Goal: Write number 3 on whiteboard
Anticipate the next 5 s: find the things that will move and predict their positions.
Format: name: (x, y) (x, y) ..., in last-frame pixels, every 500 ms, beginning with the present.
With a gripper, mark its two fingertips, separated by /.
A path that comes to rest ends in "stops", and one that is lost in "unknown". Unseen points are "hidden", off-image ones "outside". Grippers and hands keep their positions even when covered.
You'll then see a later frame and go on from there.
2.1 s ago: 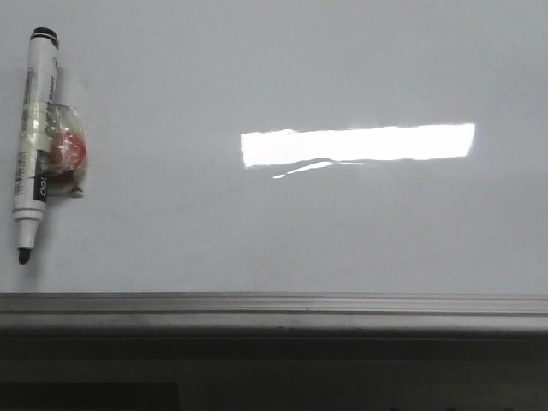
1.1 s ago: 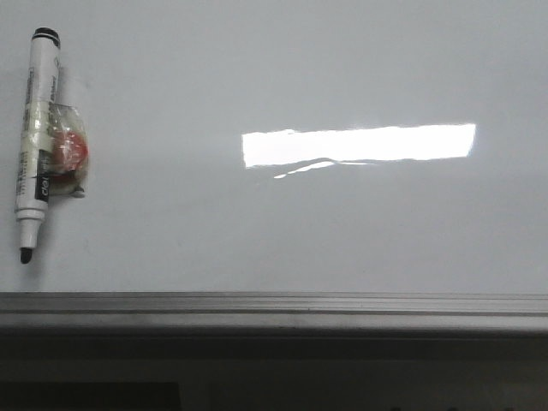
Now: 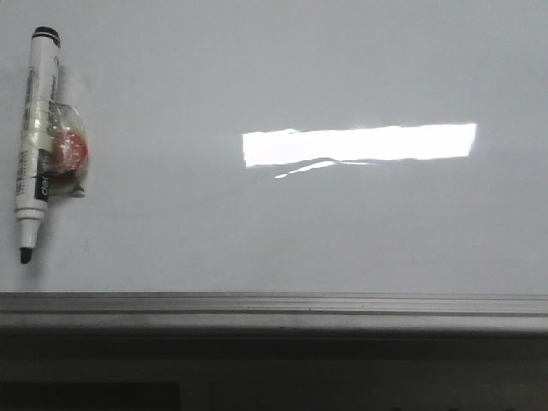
white marker with taped red magnet: (45, 141) (45, 141) (45, 141) (45, 141) (45, 141) (52, 141) (86, 132) (166, 105) (218, 115) (218, 113) (213, 110)
left gripper: outside outside outside outside outside (73, 212)/(44, 193) (79, 203)/(62, 185) (134, 184)/(118, 155) (169, 195)/(158, 152) (172, 188)/(161, 147) (176, 180)/(147, 102)
right gripper: outside outside outside outside outside outside outside outside (253, 135)/(267, 90) (218, 78)/(244, 78) (204, 64)/(234, 74)

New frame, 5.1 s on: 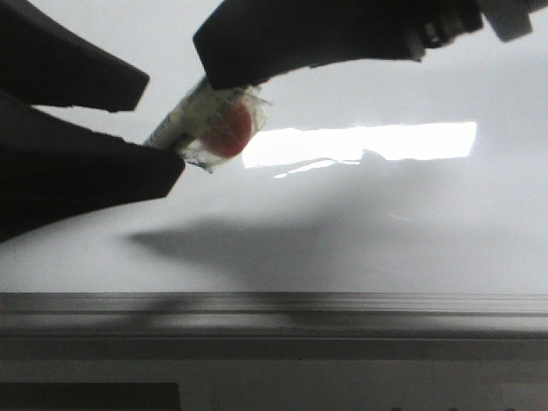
white marker with taped red magnet: (211, 109) (204, 10) (259, 4) (313, 4) (271, 43) (229, 81) (191, 114) (169, 122) (165, 109) (106, 87) (50, 91)
left gripper: (177, 178)/(143, 92) (44, 7)/(17, 0) (45, 12)/(17, 0) (45, 12)/(17, 0) (73, 56)/(41, 22) (101, 100)/(65, 44) (131, 149)/(91, 77) (168, 219)/(128, 154) (157, 202)/(124, 157) (120, 163)/(72, 130) (79, 155)/(28, 134)
right gripper: (203, 63)/(233, 74) outside outside outside outside outside (171, 55)/(216, 63) (140, 62)/(193, 70) (114, 49)/(206, 57) outside outside

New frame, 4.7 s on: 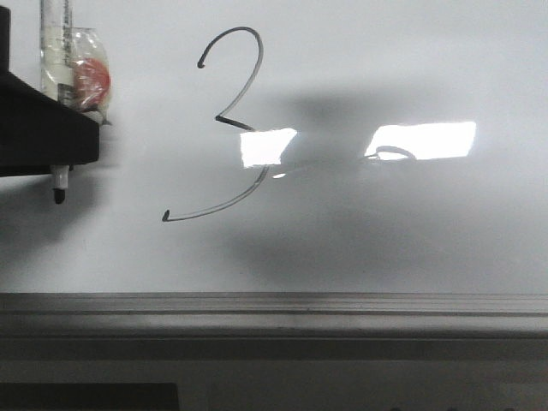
white marker with taped red magnet: (68, 75) (39, 101) (42, 107) (46, 112) stops
left gripper: (98, 142)/(39, 111) (67, 164)/(21, 150) (39, 155)/(14, 110) (11, 145)/(7, 71) outside outside outside outside outside outside outside

